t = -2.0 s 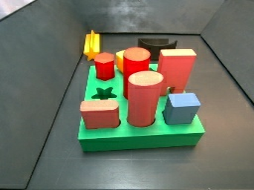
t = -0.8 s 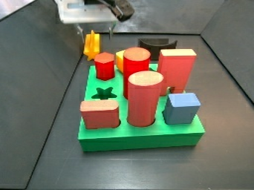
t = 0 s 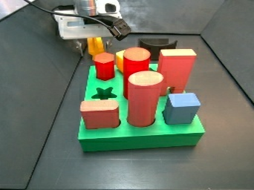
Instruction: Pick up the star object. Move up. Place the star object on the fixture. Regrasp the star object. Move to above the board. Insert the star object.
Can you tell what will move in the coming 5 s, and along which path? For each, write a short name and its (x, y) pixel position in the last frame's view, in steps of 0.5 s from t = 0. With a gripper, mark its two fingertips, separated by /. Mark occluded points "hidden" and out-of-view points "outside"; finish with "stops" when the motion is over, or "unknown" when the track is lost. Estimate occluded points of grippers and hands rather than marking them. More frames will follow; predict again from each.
yellow star peg: (96, 45) (94, 46) (94, 45) (92, 45) (91, 36) (90, 24) (88, 13) (95, 9) (102, 5) (109, 2) (121, 2)
gripper: (107, 53)/(85, 55) (101, 54)/(91, 55) (100, 53)/(90, 54) (100, 54)/(89, 55) (99, 44)/(88, 45) (98, 35)/(87, 35) (97, 21)/(85, 22) (95, 5)/(83, 5) (105, 5)/(92, 5) (118, 5)/(105, 5) (129, 6)/(116, 5)

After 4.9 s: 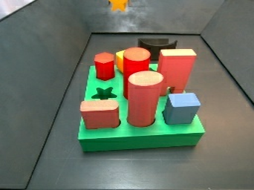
yellow star peg: (119, 2) (130, 3) (141, 5) (147, 9) (152, 13) (158, 17) (158, 25) (157, 34) stops
gripper: (127, 5)/(114, 5) (139, 7)/(126, 7) (149, 8)/(136, 8) (159, 8)/(146, 8) (168, 8)/(155, 7) (169, 15)/(156, 15) (167, 35)/(155, 34) (173, 41)/(147, 40) (178, 21)/(150, 21) (185, 3)/(154, 2) outside

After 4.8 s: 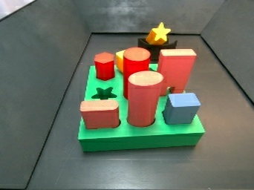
yellow star peg: (158, 36) (158, 36) (158, 36) (158, 36) (158, 36) (158, 36) (158, 36) (158, 36) (158, 35) (161, 25) (164, 8)
gripper: outside outside outside outside outside outside outside (176, 19)/(149, 19) (173, 38)/(148, 38) (169, 31)/(157, 31) (173, 9)/(161, 8)

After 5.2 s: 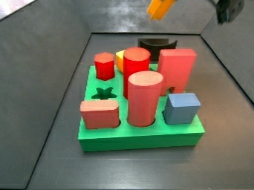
yellow star peg: (165, 2) hidden hidden hidden (126, 2) (119, 7) (102, 17) (85, 28) (91, 53) (101, 61) (100, 63)
gripper: outside outside outside outside outside outside outside outside (101, 45)/(79, 42) (108, 55)/(89, 50) (107, 56)/(90, 49)

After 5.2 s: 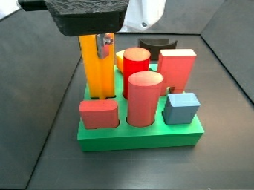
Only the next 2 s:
yellow star peg: (98, 63) (98, 71) (99, 76) (104, 81) (109, 84)
green shape board: (139, 108) (138, 117) (135, 121) (137, 125) (141, 127)
red hexagonal peg: hidden (107, 69) (111, 71) (114, 72) (117, 73)
yellow block: (125, 61) (128, 66) hidden hidden hidden
red cylinder peg: (136, 74) (137, 80) (137, 83) (140, 85) (142, 87)
pink oval peg: (144, 99) (141, 108) (137, 112) (138, 115) (142, 117)
pink notched block: (175, 71) (179, 80) (180, 85) (183, 89) (187, 91)
pink rounded rectangular block: (100, 114) (94, 121) (91, 121) (92, 123) (95, 125)
blue square block: (181, 109) (181, 121) (179, 128) (181, 133) (186, 136)
gripper: (105, 56)/(88, 50) (100, 72)/(86, 63) (100, 76)/(88, 66) (101, 82)/(89, 72) (117, 85)/(104, 76)

